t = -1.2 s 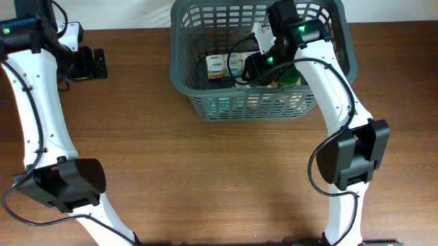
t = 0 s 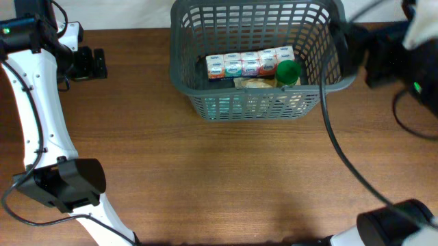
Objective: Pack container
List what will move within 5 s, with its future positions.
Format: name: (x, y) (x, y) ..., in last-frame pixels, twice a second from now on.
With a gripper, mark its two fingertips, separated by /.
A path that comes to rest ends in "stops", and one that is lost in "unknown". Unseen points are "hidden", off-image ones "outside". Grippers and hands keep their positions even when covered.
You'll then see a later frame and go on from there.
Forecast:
robot's left gripper: (71, 77)/(108, 73) (71, 77)/(108, 73) (71, 77)/(109, 73) (71, 77)/(109, 73) (71, 77)/(109, 73) (72, 77)/(109, 73) (97, 110)/(143, 118) (101, 138)/(145, 140) (117, 151)/(155, 153) stops
robot's right gripper: (332, 35)/(394, 14) (359, 43)/(429, 23) (387, 149)/outside (313, 159)/(350, 154) (307, 162)/(342, 157) stops

